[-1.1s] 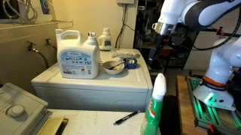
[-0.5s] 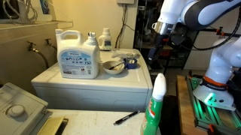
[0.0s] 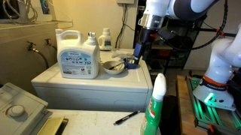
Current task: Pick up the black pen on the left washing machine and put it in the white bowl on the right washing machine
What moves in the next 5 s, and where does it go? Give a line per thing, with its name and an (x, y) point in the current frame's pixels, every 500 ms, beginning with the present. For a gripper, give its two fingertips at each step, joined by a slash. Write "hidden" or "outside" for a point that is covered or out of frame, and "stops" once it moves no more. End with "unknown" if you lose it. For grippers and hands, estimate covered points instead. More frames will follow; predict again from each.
black pen: (127, 118) (127, 118) (127, 118) (127, 118) (127, 118) (127, 118) (127, 120) (121, 113) (111, 93) (106, 67) (113, 57)
gripper: (143, 60)/(136, 64) (118, 68)/(112, 77) (112, 77)/(108, 91) (118, 97)/(120, 114) (122, 111)/(127, 128) (117, 112)/(120, 123) (116, 116)/(118, 123) (115, 119)/(116, 121) (100, 87)/(100, 89) (101, 61)/(100, 63) (113, 55)/(112, 57)

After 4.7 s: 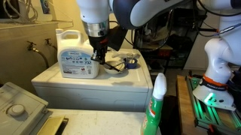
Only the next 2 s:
black pen: (107, 65) (119, 51) (121, 53) (118, 55) (115, 57)
gripper: (102, 61)/(101, 63) (118, 48)/(116, 50) (120, 51)/(119, 52) (116, 53)/(115, 53) (117, 56)/(114, 56)

